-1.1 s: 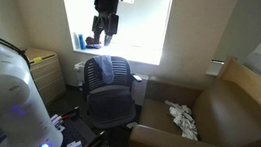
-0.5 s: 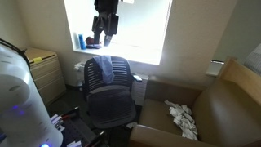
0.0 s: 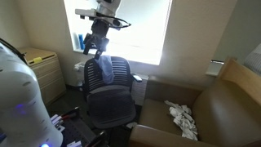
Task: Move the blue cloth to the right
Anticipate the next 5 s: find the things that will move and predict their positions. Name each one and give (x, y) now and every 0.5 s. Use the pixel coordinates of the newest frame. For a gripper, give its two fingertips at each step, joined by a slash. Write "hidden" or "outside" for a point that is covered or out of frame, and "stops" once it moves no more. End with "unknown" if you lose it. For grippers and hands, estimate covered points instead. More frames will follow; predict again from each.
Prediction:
robot gripper: (85, 54)/(97, 59) (99, 68)/(109, 67) (100, 66)/(108, 61) (96, 57)/(102, 51) (105, 60)/(112, 56) (107, 63)/(114, 58) (106, 62)/(115, 58) (102, 63)/(113, 60) (102, 64)/(113, 61) (103, 66)/(114, 63) (104, 67)/(113, 64)

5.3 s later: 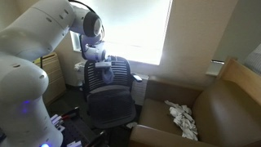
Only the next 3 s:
blue cloth: (106, 69) (107, 68) (109, 61) (115, 55) (120, 65) (120, 67) (120, 67)
robot gripper: (105, 67)/(113, 65) (107, 64)/(110, 63) (107, 51)/(109, 50) (114, 41)/(116, 41) (112, 54)/(114, 54) (109, 58)/(114, 58) (105, 61)/(114, 60)

